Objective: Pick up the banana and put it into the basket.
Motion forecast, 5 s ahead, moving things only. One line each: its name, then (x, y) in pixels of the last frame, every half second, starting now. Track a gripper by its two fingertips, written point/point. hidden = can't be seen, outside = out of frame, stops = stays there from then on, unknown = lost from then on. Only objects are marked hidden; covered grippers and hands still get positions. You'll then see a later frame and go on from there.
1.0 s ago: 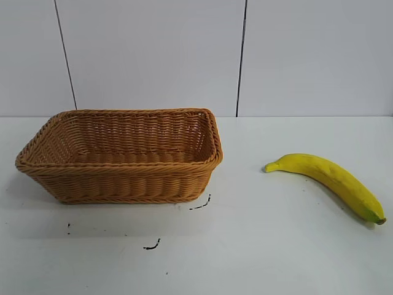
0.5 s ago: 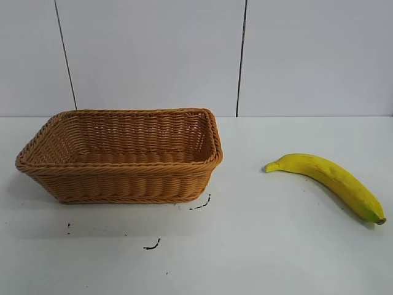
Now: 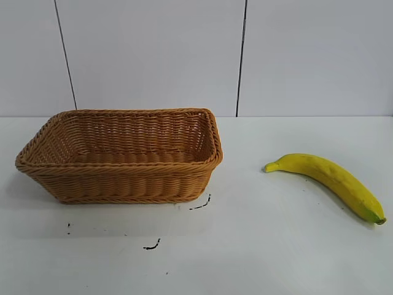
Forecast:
yellow banana: (333, 178) (333, 178) (333, 178) (333, 178) (333, 178) (333, 178) (331, 175) (334, 125) (280, 62) (171, 68) (122, 109)
robot's right gripper: outside outside (356, 117)/(383, 107) (322, 153)/(346, 142) (317, 171)/(344, 161) (314, 178)/(340, 170) (322, 181)/(335, 177) (326, 133)/(339, 130) (271, 64)/(283, 59) (164, 71)/(173, 62) (120, 111)/(126, 99)

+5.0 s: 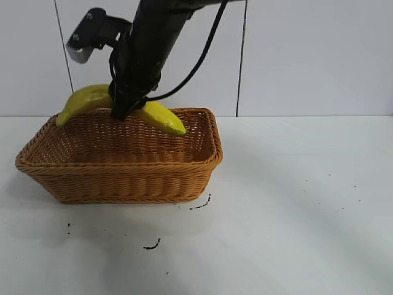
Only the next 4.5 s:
yellow banana: (122, 106) (121, 142) (134, 153) stops
robot's right gripper: (120, 105)/(126, 93) (122, 148)/(128, 136) (113, 145)/(131, 122) (155, 93)/(185, 85) (282, 85)/(311, 82) (321, 98)/(353, 97) (357, 112)/outside outside outside outside

